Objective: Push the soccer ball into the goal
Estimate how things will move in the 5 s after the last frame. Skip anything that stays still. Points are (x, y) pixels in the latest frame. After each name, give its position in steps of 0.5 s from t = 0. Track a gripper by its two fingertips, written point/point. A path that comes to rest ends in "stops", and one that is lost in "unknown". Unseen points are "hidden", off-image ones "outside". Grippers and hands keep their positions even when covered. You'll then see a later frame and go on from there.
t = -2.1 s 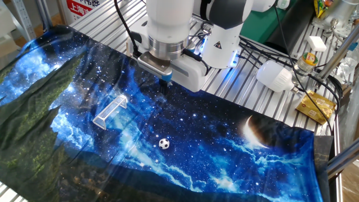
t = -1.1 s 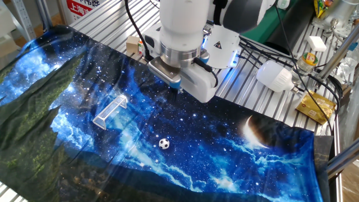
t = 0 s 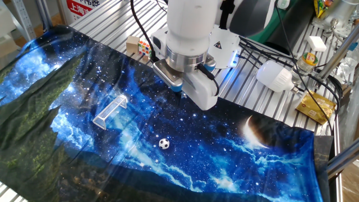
gripper: (179, 104)/(179, 104) (180, 104)/(180, 104) (181, 106)/(181, 106) (181, 116)/(181, 116) (181, 127)/(181, 127) (180, 136)/(180, 136) (178, 138)/(178, 138) (176, 142)/(176, 142) stops

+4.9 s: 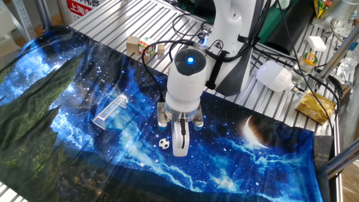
gripper: (175, 142)/(175, 142) (176, 143)/(176, 143) (176, 146)/(176, 146) (176, 148)/(176, 148) (176, 148)/(176, 148) (172, 155)/(172, 155) (172, 154)/(172, 154) (172, 154)/(172, 154) (169, 152)/(169, 152) (164, 149)/(164, 149) (159, 145)/(159, 145)

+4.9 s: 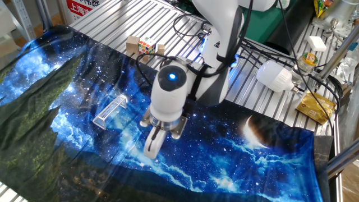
gripper: (160, 145)/(160, 145) (154, 140)/(154, 140) (154, 140)/(154, 140) (154, 140)/(154, 140) (154, 140)/(154, 140) (154, 140)/(154, 140) (154, 139)/(154, 139) (153, 138)/(153, 138) (151, 136)/(151, 136) (147, 134)/(147, 134) (149, 132)/(149, 132)

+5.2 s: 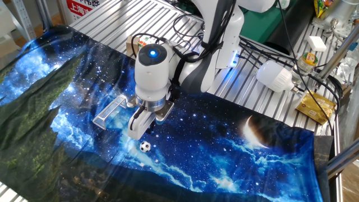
gripper: (150, 132)/(150, 132) (155, 132)/(155, 132) (156, 134)/(156, 134) (156, 135)/(156, 135) (156, 136)/(156, 136) (156, 136)/(156, 136) (156, 136)/(156, 136) (162, 140)/(162, 140) (162, 147)/(162, 147) (160, 152)/(160, 152) (155, 154)/(155, 154)

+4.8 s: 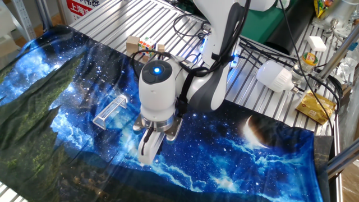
gripper: (158, 153)/(158, 153) (155, 154)/(155, 154) (151, 155)/(151, 155) (148, 154)/(148, 154) (147, 154)/(147, 154) (145, 158)/(145, 158) (145, 158)/(145, 158) (142, 152)/(142, 152) (143, 148)/(143, 148) (145, 147)/(145, 147) (151, 147)/(151, 147)

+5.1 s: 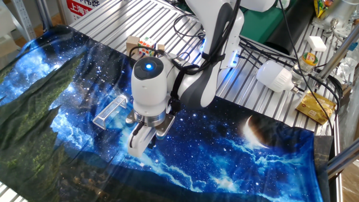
gripper: (152, 146)/(152, 146) (153, 145)/(153, 145) (148, 142)/(148, 142) (147, 141)/(147, 141) (147, 138)/(147, 138) (153, 140)/(153, 140) (159, 139)/(159, 139) (159, 137)/(159, 137) stops

